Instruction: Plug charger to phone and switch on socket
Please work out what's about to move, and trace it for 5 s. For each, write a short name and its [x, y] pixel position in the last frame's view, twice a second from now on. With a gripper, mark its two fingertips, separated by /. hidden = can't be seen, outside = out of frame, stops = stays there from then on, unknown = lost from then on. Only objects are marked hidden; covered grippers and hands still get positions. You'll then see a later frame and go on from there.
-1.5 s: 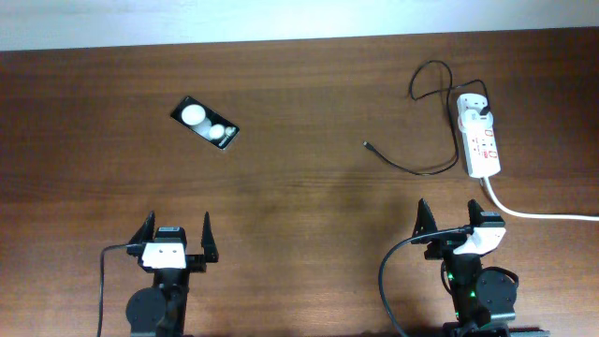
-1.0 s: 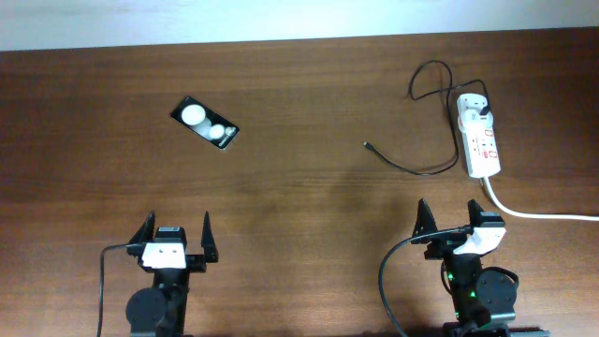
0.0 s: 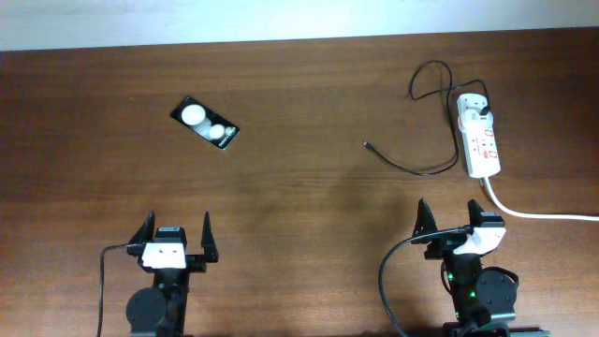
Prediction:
robot's left gripper: [154, 214]/[205, 213] [154, 214]/[205, 213] [154, 214]/[205, 213] [154, 214]/[205, 213] [145, 202]/[200, 203] [150, 198]/[210, 207] [134, 202]/[198, 208] [107, 210]/[175, 207] [120, 171]/[184, 173] [156, 115]/[205, 105] [167, 138]/[212, 119]

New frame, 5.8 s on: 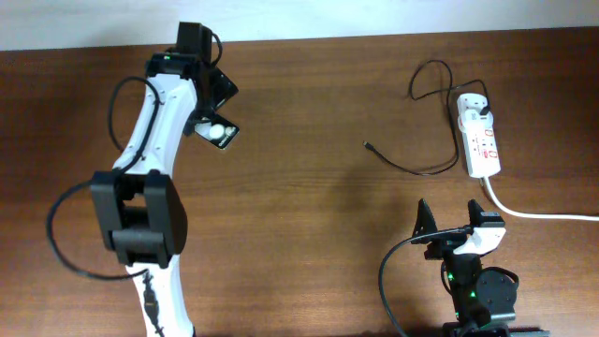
black smartphone: [205, 123] [205, 123] [205, 123] [206, 129] [210, 151] [212, 156] [212, 156] [211, 156] [210, 156] [208, 156] [201, 156]
robot's left gripper: [193, 124]/[223, 94] [195, 135]/[221, 106] [193, 137]/[218, 110] [194, 135]/[214, 113] [199, 165]/[223, 143] [195, 168]/[224, 143] [202, 170]/[231, 147] [203, 167]/[232, 142] [202, 168]/[227, 147] [201, 164]/[222, 146] [193, 166]/[217, 151]

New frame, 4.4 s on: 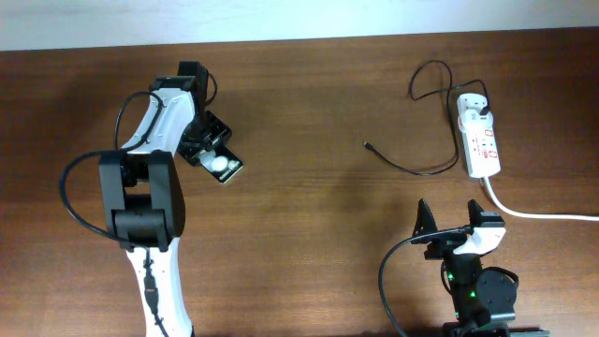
black smartphone: [210, 155] [202, 156] [189, 158] [169, 162] [192, 164] [215, 156] [238, 142] [242, 142] [246, 141] stops
robot's left gripper: [202, 166]/[223, 148] [195, 164]/[219, 149] [175, 148]/[202, 130] [150, 165]/[182, 142] [172, 181]/[202, 154] [208, 169]/[232, 142] [229, 152]/[248, 125] [240, 150]/[257, 122] stops
robot's right gripper: [423, 201]/[469, 201] [423, 201]/[469, 201] [423, 201]/[470, 201] [423, 201]/[469, 201] [423, 201]/[469, 201] [423, 201]/[469, 201] [420, 201]/[465, 201] [387, 221]/[400, 218] [382, 227]/[395, 221] [379, 209]/[394, 204] [293, 189]/[323, 176]

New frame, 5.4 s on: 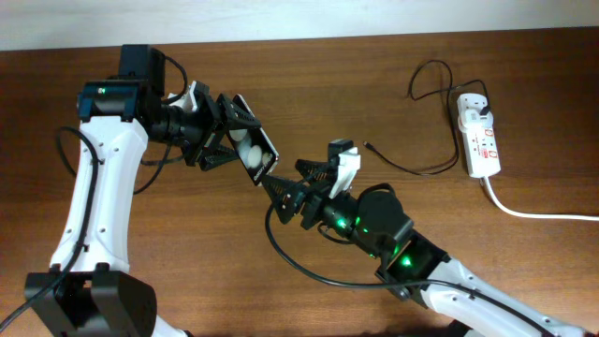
black smartphone: [248, 140] [248, 140] [248, 140] [248, 140] [248, 142] [251, 147] [272, 157] [327, 185] [338, 197] [330, 187] [312, 187]
robot's left gripper: [240, 150]/[257, 122] [240, 150]/[257, 122] [239, 150]/[256, 123] [238, 150]/[255, 123] [237, 150]/[254, 123] [230, 153]/[253, 114] [137, 178]/[166, 144] [153, 276]/[201, 257] [201, 243]/[213, 222] [255, 192]/[259, 174] [275, 206]/[274, 174]
robot's right gripper: [264, 177]/[296, 162] [244, 155]/[270, 147] [240, 150]/[260, 148] [238, 147]/[254, 146] [245, 149]/[250, 149] [249, 152]/[249, 151] [276, 164]/[276, 164] [338, 189]/[339, 189] [349, 205]/[350, 206] [334, 195]/[334, 195] [314, 196]/[314, 197]

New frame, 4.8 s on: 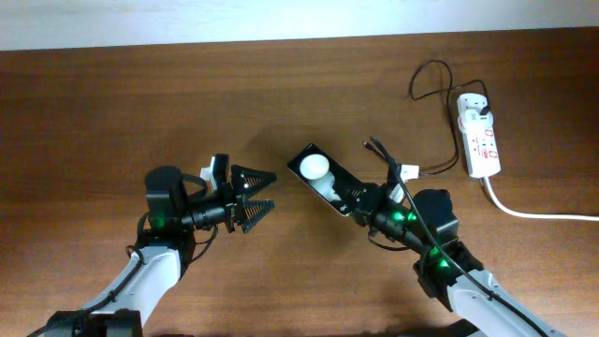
black smartphone: [327, 179] [295, 196] [285, 194] [279, 192] [278, 191] [257, 179] [234, 184] [241, 196] [245, 202] stops
robot's left gripper: [274, 203]/[275, 177] [275, 199]/[273, 170] [280, 188]/[279, 175] [287, 187]/[287, 179] [288, 183]/[288, 182] [280, 174]/[280, 174] [238, 174]/[238, 174] [250, 189]/[250, 189] [254, 195]/[255, 194] stops
robot's right gripper: [335, 186]/[336, 186] [302, 204]/[302, 204] [288, 199]/[289, 199] [286, 200]/[286, 200] [285, 199]/[285, 199] [279, 201]/[279, 208] [279, 212]/[296, 234] [293, 232]/[326, 242] [335, 218]/[379, 219] [376, 176]/[417, 161] [381, 161]/[403, 138]

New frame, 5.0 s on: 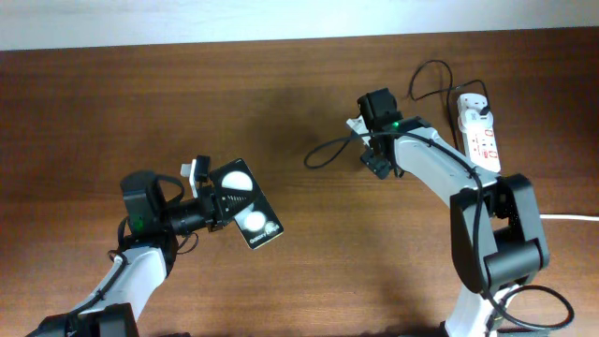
black smartphone: [245, 204] [245, 204] [245, 204] [244, 200] [245, 190] [249, 172] [251, 179] stops
black charger cable: [449, 124] [449, 124] [449, 124] [431, 137] [414, 177] [399, 173] [398, 174] stops
robot's left gripper: [256, 197]/[256, 196] [255, 196]/[255, 196] [255, 196]/[255, 196] [254, 193]/[254, 192] [259, 184]/[259, 183] [259, 165]/[259, 165] [262, 172]/[262, 172] stops
robot's right gripper: [380, 162]/[402, 139] [380, 155]/[392, 143] [381, 156]/[388, 149] [373, 157]/[373, 156] [327, 228]/[327, 228] [298, 248]/[298, 248] [284, 254]/[284, 254] [285, 262]/[286, 262] [284, 252]/[285, 252] [285, 254]/[285, 254] [280, 251]/[280, 251]

